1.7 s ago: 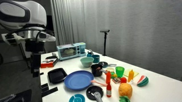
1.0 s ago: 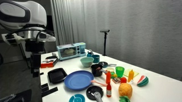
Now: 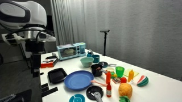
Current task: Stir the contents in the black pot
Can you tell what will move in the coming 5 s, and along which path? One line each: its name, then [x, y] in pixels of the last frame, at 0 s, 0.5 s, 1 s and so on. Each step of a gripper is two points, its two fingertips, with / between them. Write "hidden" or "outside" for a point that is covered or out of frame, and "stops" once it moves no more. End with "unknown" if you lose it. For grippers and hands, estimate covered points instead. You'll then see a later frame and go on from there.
gripper: [36, 76]/[34, 73] [51, 68]/[50, 66] [80, 63]/[76, 62] [85, 63]/[80, 61] [92, 61]/[88, 59] [99, 66]/[96, 61] [103, 68]/[99, 63] [102, 70]/[98, 64] [101, 70]/[99, 67] [100, 71]/[98, 67] [100, 67]/[100, 66]

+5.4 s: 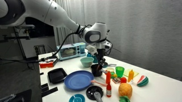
gripper: [100, 66]/[100, 65] [100, 61]/[100, 61] [109, 60]/[108, 60] [108, 63]/[104, 60] [108, 67]/[102, 62] [108, 64]/[102, 60] [106, 66]/[101, 62] [105, 65]/[103, 63] [104, 64]/[103, 63] [105, 59]/[103, 58] [107, 55]/[106, 55]

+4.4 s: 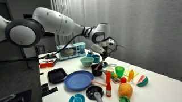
gripper: [104, 61]/[103, 60] [107, 55]/[105, 54] [103, 60]/[102, 59] [100, 59]/[99, 59] [100, 60]/[99, 60] [105, 57]/[104, 57] [106, 61]/[105, 60] [98, 60]/[98, 60] [101, 60]/[97, 60] [102, 61]/[97, 61] [103, 63]/[98, 63]

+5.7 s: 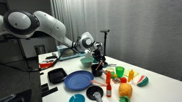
gripper: [105, 64]/[102, 64] [104, 63]/[103, 63] [102, 62]/[101, 62] [102, 61]/[101, 62] [97, 63]/[96, 63] [96, 65]/[95, 65] [99, 63]/[98, 63] [99, 62]/[99, 62] [104, 62]/[100, 61] [104, 64]/[99, 63] [104, 65]/[100, 64]

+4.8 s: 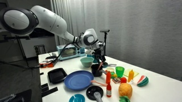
pink plastic spoon: [99, 68] [99, 68] [100, 68] [98, 65] [97, 63] [95, 64] [96, 65] [96, 65] [97, 64] [97, 62] [97, 59]
gripper: [104, 65]/[99, 63] [104, 65]/[101, 64] [103, 64]/[103, 64] [104, 61]/[103, 61] [102, 55]/[102, 54] [98, 58]/[98, 58] [100, 58]/[99, 58] [100, 58]/[99, 58] [100, 58]/[99, 58] [102, 55]/[101, 55] [101, 49]/[100, 49]

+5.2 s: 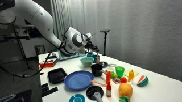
pink plastic spoon: [98, 58] [96, 61] [95, 63] [96, 66] [99, 65] [98, 64] [95, 65] [93, 66] [95, 67] stops
gripper: [98, 51]/[98, 51] [97, 54]/[96, 54] [95, 55]/[95, 55] [96, 60]/[96, 60] [99, 59]/[99, 59] [99, 57]/[98, 57] [94, 58]/[94, 58] [91, 60]/[91, 60] [96, 59]/[95, 59] [94, 59]/[94, 59] [93, 59]/[92, 59]

